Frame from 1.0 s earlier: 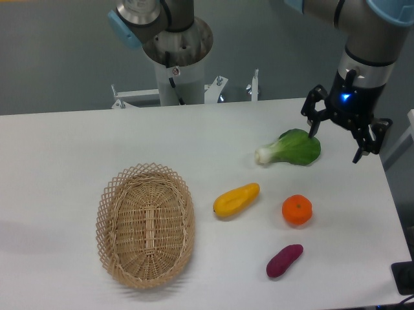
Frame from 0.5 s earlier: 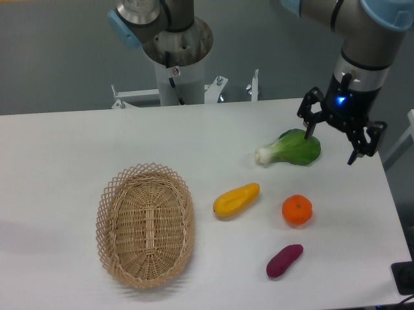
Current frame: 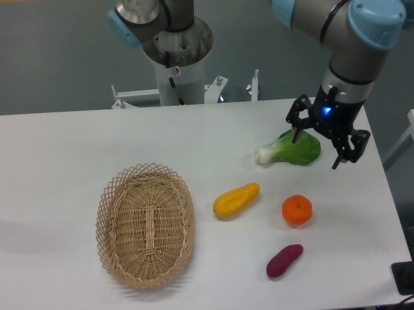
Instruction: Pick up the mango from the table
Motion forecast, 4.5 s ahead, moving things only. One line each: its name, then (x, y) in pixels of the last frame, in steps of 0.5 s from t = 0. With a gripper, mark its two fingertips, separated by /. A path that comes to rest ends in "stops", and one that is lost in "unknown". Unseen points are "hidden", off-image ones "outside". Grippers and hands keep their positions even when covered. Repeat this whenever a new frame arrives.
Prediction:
yellow mango: (236, 200) (236, 200) (236, 200) (236, 201) (236, 204) (236, 206) (241, 213) (249, 222) (269, 207) (287, 192)
gripper: (334, 166)/(297, 142) (300, 185)/(268, 164) (268, 195)/(242, 172) (263, 204)/(237, 183) (259, 202)/(233, 181) (257, 200)/(244, 189) (256, 198)/(249, 193) (271, 214)/(262, 208) (289, 197)/(278, 191) (307, 184)/(294, 178)

